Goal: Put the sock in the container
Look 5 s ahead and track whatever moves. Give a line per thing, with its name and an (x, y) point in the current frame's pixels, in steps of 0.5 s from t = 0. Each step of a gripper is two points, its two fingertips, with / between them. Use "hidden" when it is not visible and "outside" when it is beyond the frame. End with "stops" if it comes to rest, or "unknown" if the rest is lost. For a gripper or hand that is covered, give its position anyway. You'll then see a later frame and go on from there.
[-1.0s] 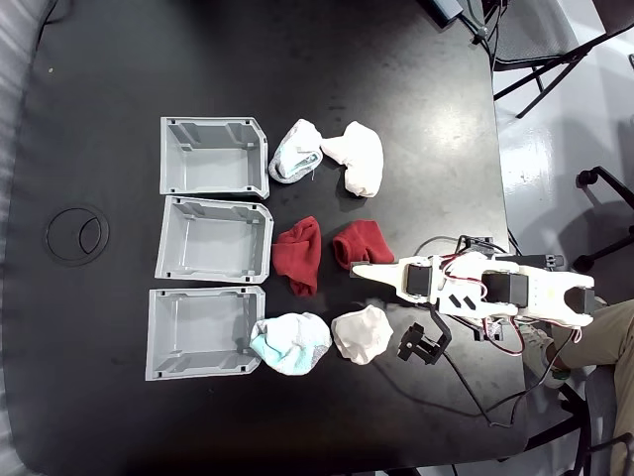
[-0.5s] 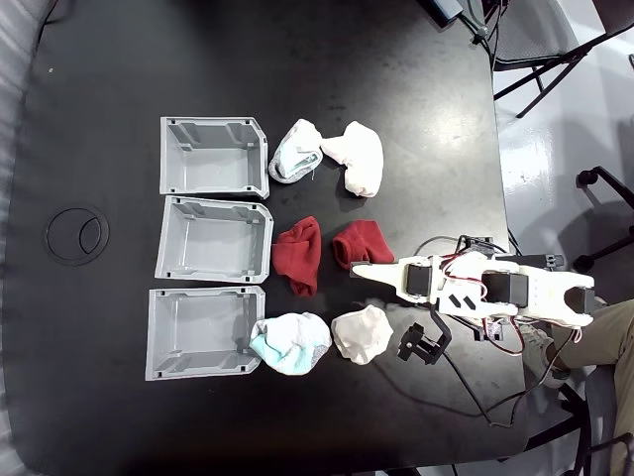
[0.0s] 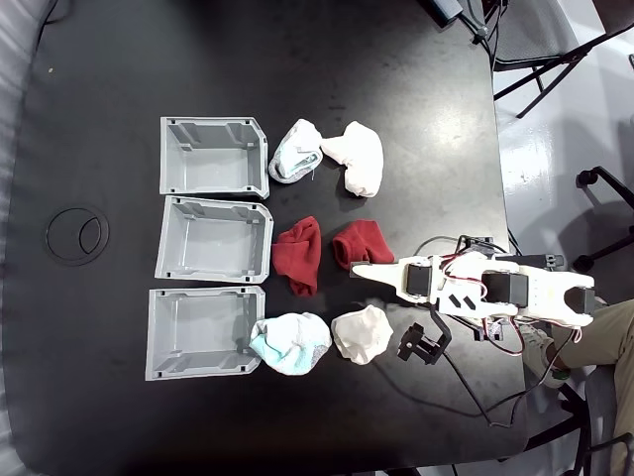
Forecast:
gripper: (354, 267)/(354, 268) (354, 267)/(354, 268) (354, 267)/(354, 268) (354, 270)/(354, 270) (356, 273)/(356, 273) (379, 268)/(378, 268) (357, 233)/(357, 233) (354, 238)/(340, 241) (369, 244)/(334, 253) (359, 246)/(327, 254) (360, 248)/(357, 248)

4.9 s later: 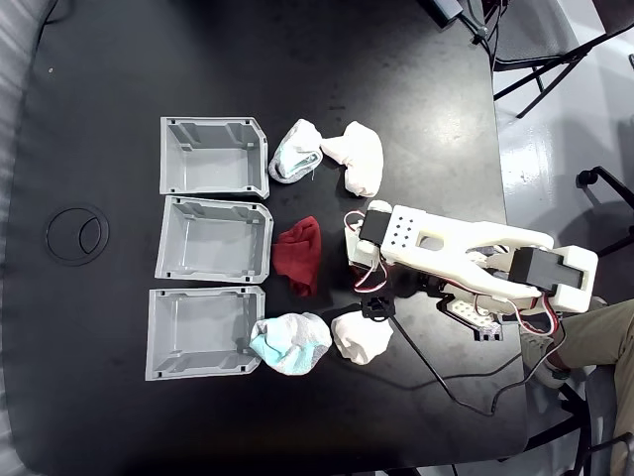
dark red sock: (366, 247) (353, 247) (273, 274) (229, 297) (196, 317) (204, 321) (212, 326) (217, 328) stops
gripper: (361, 249)/(350, 251) (336, 249)/(334, 250) (259, 284)/(257, 286) (188, 337)/(185, 340) (184, 330)/(182, 332) (201, 326)/(176, 352) (218, 328)/(188, 362) (250, 281)/(250, 281) (359, 290)/(358, 290) (445, 286)/(445, 286) (416, 264)/(416, 264)

